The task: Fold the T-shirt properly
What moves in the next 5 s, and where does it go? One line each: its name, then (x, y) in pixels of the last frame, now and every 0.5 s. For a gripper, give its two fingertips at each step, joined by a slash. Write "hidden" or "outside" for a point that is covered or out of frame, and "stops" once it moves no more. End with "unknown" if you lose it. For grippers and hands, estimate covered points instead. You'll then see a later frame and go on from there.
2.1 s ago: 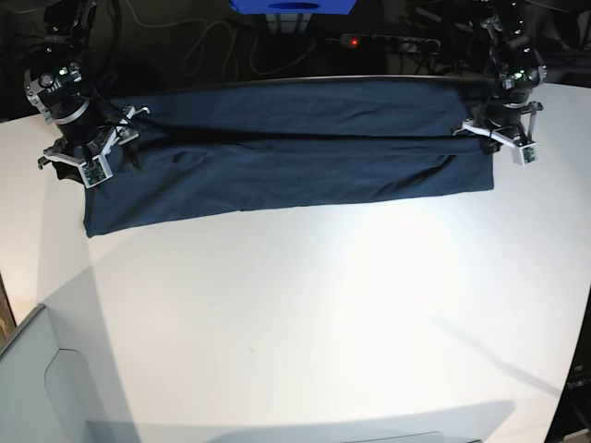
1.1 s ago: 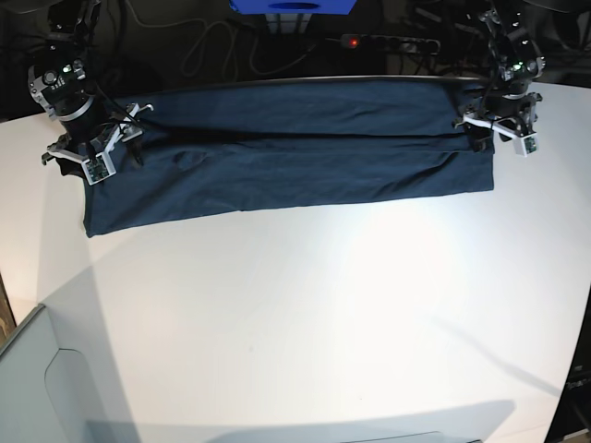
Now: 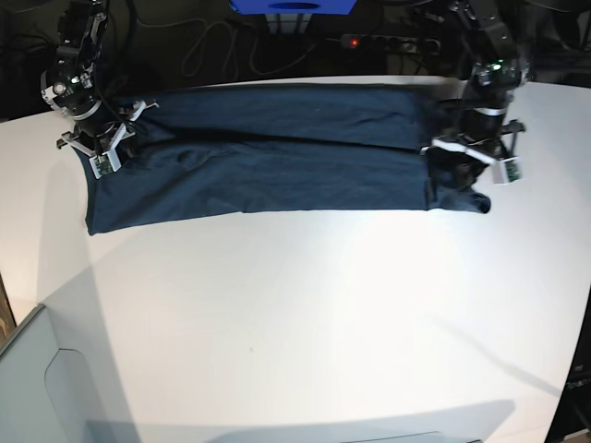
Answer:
dark blue T-shirt: (276, 151) (240, 150) (228, 152) (224, 152) (223, 153) (223, 153) (223, 153) (223, 153) (223, 153) (224, 153) (228, 152)
robot's left gripper: (477, 184)/(474, 185) (341, 185)/(337, 185) (281, 174)/(278, 173) (260, 184)/(257, 183) (260, 185)/(247, 182) (296, 198)/(276, 193) (251, 164)/(233, 157) (248, 178)/(230, 167) (400, 222)/(380, 221) (406, 189)/(388, 190) (406, 189)/(389, 190)
robot's right gripper: (126, 162)/(115, 165) (125, 162)/(115, 165) (123, 162)/(113, 166) (123, 161)/(112, 165) (123, 161)/(112, 165) (122, 162)/(112, 166) (122, 162)/(112, 166) (125, 180)/(91, 190) (109, 185)/(71, 186) (111, 183)/(85, 183) (114, 183)/(111, 184)

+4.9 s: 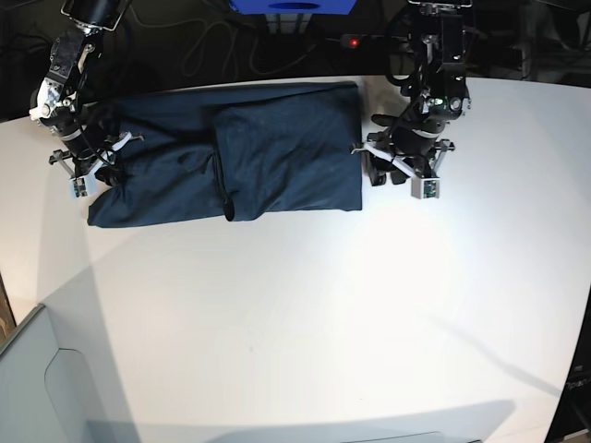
dark blue T-shirt: (226, 152) (235, 152) (268, 154) (296, 154) (301, 153) (301, 152) (302, 151) (304, 151) (305, 152) (302, 153) (290, 154)
robot's left gripper: (406, 189)/(389, 190) (405, 192)/(387, 193) (404, 193)/(386, 194) (404, 193)/(387, 194) (413, 189)/(396, 191) (504, 183)/(488, 190) (524, 178)/(508, 186) (526, 179)/(510, 186) (496, 175)/(477, 185) (397, 177)/(377, 183) (392, 166)/(373, 172)
robot's right gripper: (114, 183)/(111, 183) (139, 202)/(136, 203) (251, 194)/(248, 197) (327, 190)/(324, 193) (337, 178)/(324, 197) (293, 206)/(263, 234) (319, 142)/(296, 171) (354, 102)/(339, 140) (266, 173)/(238, 201) (246, 143)/(219, 165) (222, 171)/(192, 193)

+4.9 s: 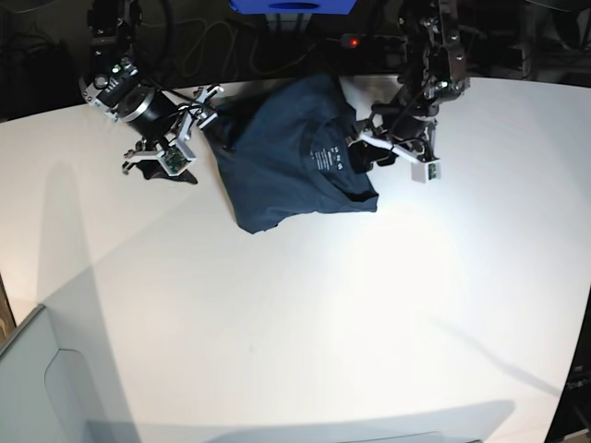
dark blue T-shirt: (290, 154) (288, 154) (287, 154) (284, 156) (284, 156) (284, 156) (284, 156) (284, 156) (284, 156) (284, 158) (266, 175)
robot's left gripper: (393, 167)/(373, 173) (395, 164)/(375, 170) (393, 160)/(374, 166) (391, 160)/(372, 166) (392, 159)/(373, 165) (401, 172)/(380, 177) (415, 176)/(395, 182) (397, 172)/(379, 180) (370, 153)/(353, 160) (361, 155)/(352, 159) (336, 205)/(331, 205)
robot's right gripper: (218, 165)/(188, 187) (270, 224)/(241, 247) (267, 227)/(241, 246) (252, 242)/(245, 247) (257, 237)/(227, 258) (226, 191)/(186, 215) (233, 146)/(195, 168) (202, 155)/(160, 178) (200, 149)/(158, 172) (197, 152)/(154, 174) (141, 176)/(97, 190)

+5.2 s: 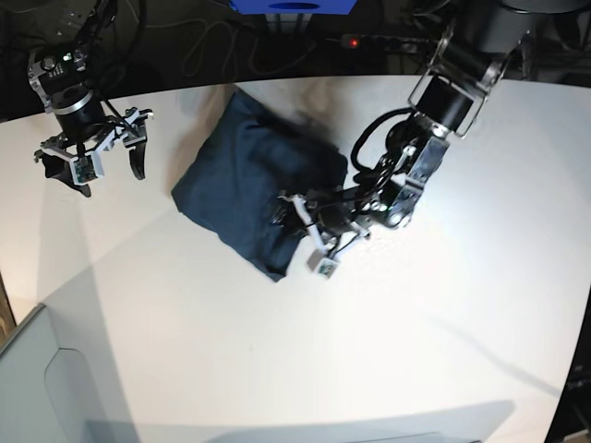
dark blue T-shirt: (260, 182) (231, 179) (234, 180) (236, 180) (239, 181) (238, 179) (236, 176) stops
robot's left gripper: (309, 235)/(305, 233) (240, 243)/(239, 239) (236, 265)/(233, 243) (275, 329)/(261, 305) (462, 270)/(438, 266) (495, 218)/(472, 218) (488, 188)/(466, 188) (494, 176)/(473, 177) (493, 161)/(471, 162) (522, 137)/(501, 142) (513, 107)/(492, 111)
robot's right gripper: (127, 185)/(82, 197) (123, 191)/(78, 200) (124, 188)/(79, 198) (144, 186)/(98, 197) (175, 188)/(173, 189) (181, 152)/(180, 152) (235, 153)/(234, 154) (269, 116)/(268, 116) (260, 132)/(259, 132) (160, 162)/(159, 163) (175, 140)/(174, 140)

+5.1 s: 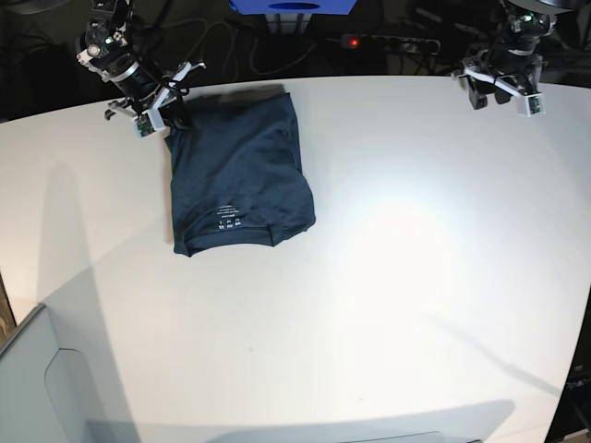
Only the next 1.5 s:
robot's left gripper: (508, 103)/(488, 108) (485, 66)/(485, 66) (464, 19)/(464, 19) (410, 12)/(410, 12)
robot's right gripper: (176, 135)/(175, 135) (155, 131)/(154, 132) (164, 29)/(163, 30) (203, 17)/(202, 17)

